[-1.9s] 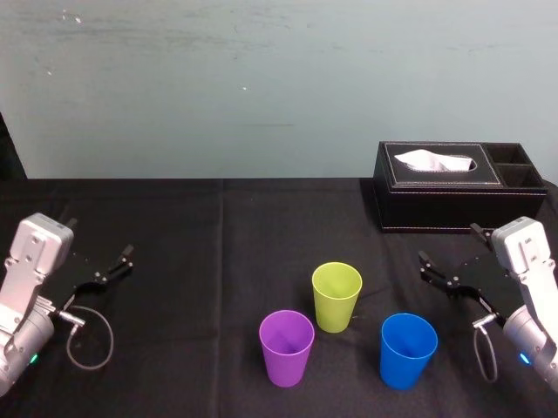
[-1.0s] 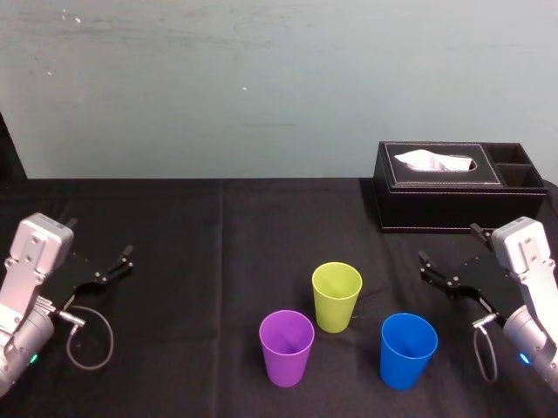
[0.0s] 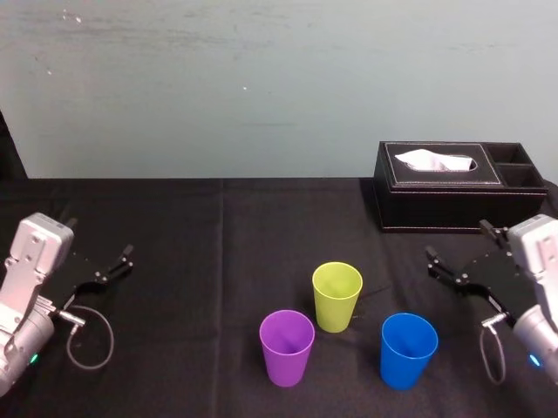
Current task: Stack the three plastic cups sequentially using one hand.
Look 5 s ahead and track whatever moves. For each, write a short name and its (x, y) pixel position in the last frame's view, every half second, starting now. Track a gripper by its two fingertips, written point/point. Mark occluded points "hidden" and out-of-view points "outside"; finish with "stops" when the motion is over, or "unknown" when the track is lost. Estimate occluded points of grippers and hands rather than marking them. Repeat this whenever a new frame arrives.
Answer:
blue plastic cup: (407, 350) (407, 350) (407, 350) (407, 350) (407, 348) (406, 347) (405, 348) (405, 348) (406, 346) (404, 331) (393, 276)
robot's right gripper: (430, 247)/(480, 224) (457, 308)/(506, 286) (444, 384)/(489, 360) (405, 389)/(447, 361) (393, 374)/(437, 347) (390, 364)/(434, 339) (384, 360)/(428, 336) (381, 358)/(425, 334) (385, 355)/(419, 336) (385, 344)/(416, 326) (375, 281)/(405, 262)

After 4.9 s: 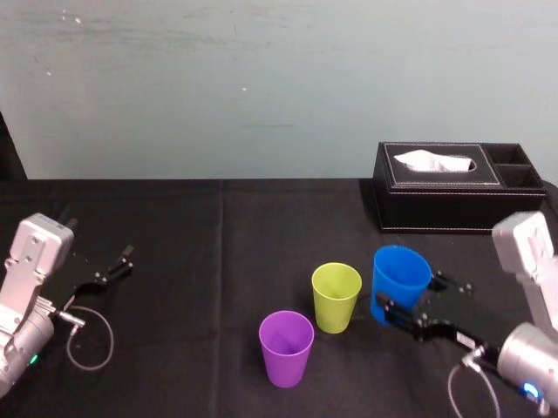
blue plastic cup: (398, 284) (369, 242) (357, 244) (345, 247) (340, 254) (338, 259) (337, 284) (337, 290) stops
robot's right gripper: (379, 295)/(410, 275) (350, 251)/(379, 233) (324, 249)/(352, 230) (324, 255)/(352, 236) (323, 262)/(351, 244) (320, 270)/(347, 251) (317, 271)/(352, 247) (316, 272)/(354, 245) (321, 259)/(361, 229) (341, 336)/(378, 300) (326, 399)/(361, 357)

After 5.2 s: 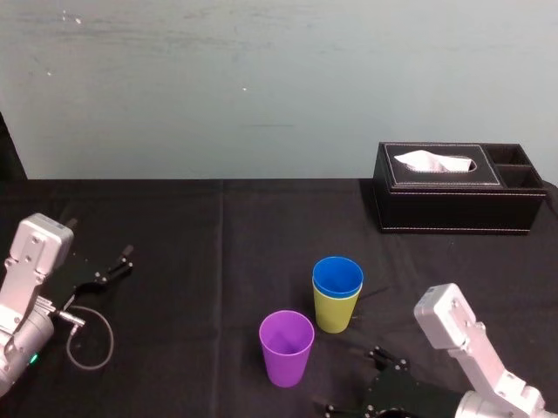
purple plastic cup: (286, 347) (286, 347) (286, 347) (286, 347) (286, 347) (286, 347) (286, 347) (285, 346) (290, 336) (310, 302) (330, 269)
robot's right gripper: (315, 400)/(349, 357) (291, 385)/(326, 344) (277, 382)/(312, 342) (272, 374)/(307, 336) (267, 371)/(302, 333) (265, 370)/(300, 333) (263, 369)/(299, 332) (267, 364)/(294, 336) (270, 351)/(296, 324) (277, 301)/(303, 275) (311, 263)/(338, 242)

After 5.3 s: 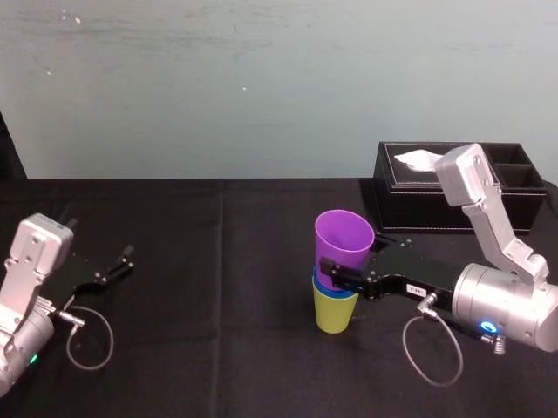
purple plastic cup: (342, 249) (346, 251) (346, 255) (342, 265) (339, 279) (337, 284) stops
robot's right gripper: (323, 261)/(350, 240) (328, 260)/(355, 239) (327, 267)/(354, 246) (325, 270)/(352, 250) (321, 274)/(358, 246) (342, 242)/(384, 218) (406, 261)/(457, 257) (402, 277)/(451, 272) stops

